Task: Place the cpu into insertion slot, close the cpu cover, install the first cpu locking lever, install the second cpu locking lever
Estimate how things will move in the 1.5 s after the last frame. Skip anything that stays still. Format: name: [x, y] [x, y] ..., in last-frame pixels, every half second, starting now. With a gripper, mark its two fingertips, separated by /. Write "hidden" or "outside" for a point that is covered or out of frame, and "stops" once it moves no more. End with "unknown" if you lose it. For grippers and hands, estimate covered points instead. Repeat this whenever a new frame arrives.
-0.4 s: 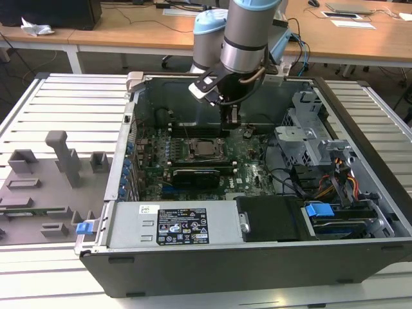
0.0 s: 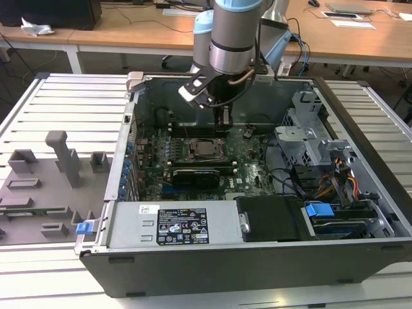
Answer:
gripper: [219, 137]/[219, 137] [214, 138]/[214, 138] [212, 140]/[212, 140] [207, 143]/[207, 142]

